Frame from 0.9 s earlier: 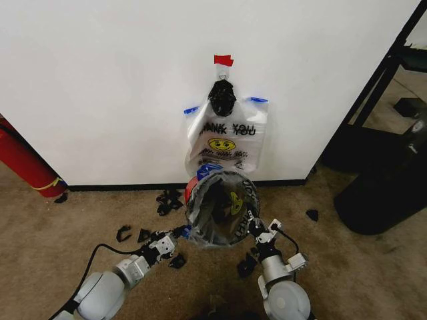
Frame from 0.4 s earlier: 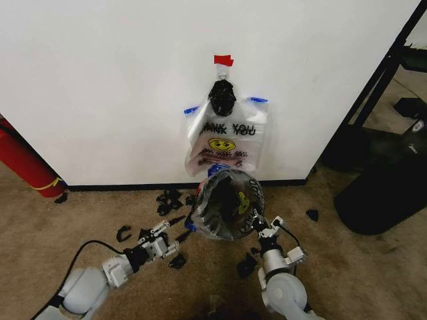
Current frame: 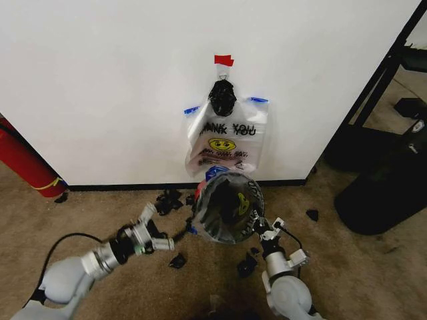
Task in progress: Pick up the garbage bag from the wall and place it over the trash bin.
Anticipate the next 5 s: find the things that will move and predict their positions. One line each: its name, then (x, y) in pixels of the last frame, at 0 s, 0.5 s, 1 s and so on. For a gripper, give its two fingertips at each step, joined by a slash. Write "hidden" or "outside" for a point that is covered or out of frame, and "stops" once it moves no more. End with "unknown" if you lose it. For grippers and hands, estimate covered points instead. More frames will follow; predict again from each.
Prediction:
clear plastic garbage bag with smiley print: (228, 205) (229, 217) (228, 219) (227, 218) (226, 218) (224, 216) (222, 219) (221, 223) (219, 217) stops
red trash bin: (230, 207) (225, 212) (225, 213) (224, 214) (223, 214) (223, 215) (223, 217) (223, 221) (221, 217) stops
robot's left gripper: (171, 197)/(188, 223) (179, 190)/(199, 201) (192, 196)/(205, 203) (196, 198)/(199, 199) (190, 193)/(190, 193) (190, 191)/(194, 193) (148, 203)/(167, 207) (149, 215)/(175, 222) (151, 221)/(177, 228) (153, 225)/(179, 232) (154, 225)/(179, 233)
robot's right gripper: (254, 205)/(254, 205) (254, 205)/(254, 205) (254, 206)/(254, 206) (253, 205)/(253, 205) (250, 207)/(250, 207) (246, 210)/(246, 210) (248, 212)/(248, 212) (247, 221)/(247, 221) (251, 218)/(243, 212) (264, 222)/(245, 210) (269, 224)/(249, 215)

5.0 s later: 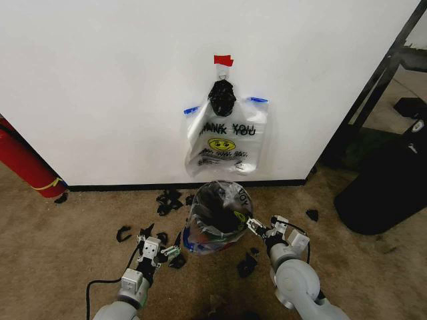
robot's left gripper: (154, 225)/(179, 233) (153, 225)/(178, 232) (154, 227)/(178, 234) (166, 236)/(189, 245) (166, 236)/(187, 245) (169, 234)/(190, 242) (157, 233)/(178, 240) (111, 163)/(145, 164) (108, 163)/(141, 162) (109, 167)/(142, 165) (109, 169)/(142, 167)
robot's right gripper: (269, 224)/(249, 215) (260, 211)/(241, 210) (269, 198)/(255, 202) (284, 179)/(268, 179) (292, 158)/(274, 158) (285, 157)/(266, 159) (288, 161)/(266, 164) (317, 169)/(283, 180) (345, 186)/(308, 187) (330, 181)/(294, 186) (326, 179)/(290, 184)

